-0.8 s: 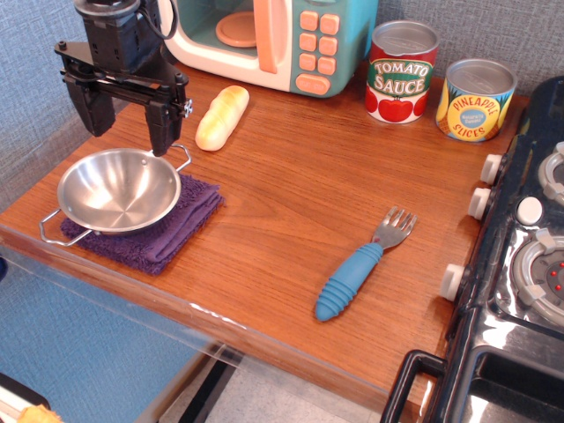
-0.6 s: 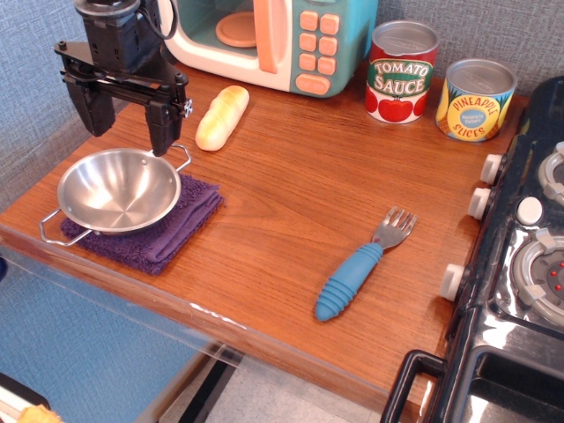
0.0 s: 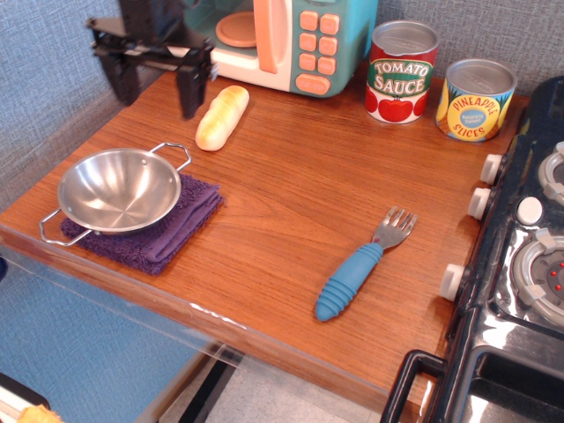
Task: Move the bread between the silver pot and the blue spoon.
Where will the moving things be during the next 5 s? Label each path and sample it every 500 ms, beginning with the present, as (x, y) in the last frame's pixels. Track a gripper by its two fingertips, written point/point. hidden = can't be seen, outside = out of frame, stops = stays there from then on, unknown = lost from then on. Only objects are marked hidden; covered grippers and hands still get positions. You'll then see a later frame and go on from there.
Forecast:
toy bread loaf: (222, 117) (222, 117) (222, 117) (217, 117) (225, 68) (228, 80) (222, 156) (230, 219) (244, 248) (243, 261) (241, 267)
black robot gripper: (128, 103)/(189, 117) (168, 97)/(225, 108) (182, 115)/(236, 125) (188, 129)/(233, 135) (202, 80)/(244, 83) (205, 93)/(249, 98) (196, 172)/(240, 183) (200, 234)/(242, 251) (211, 262)/(255, 280) (205, 259)/(259, 278) (198, 250)/(260, 271)

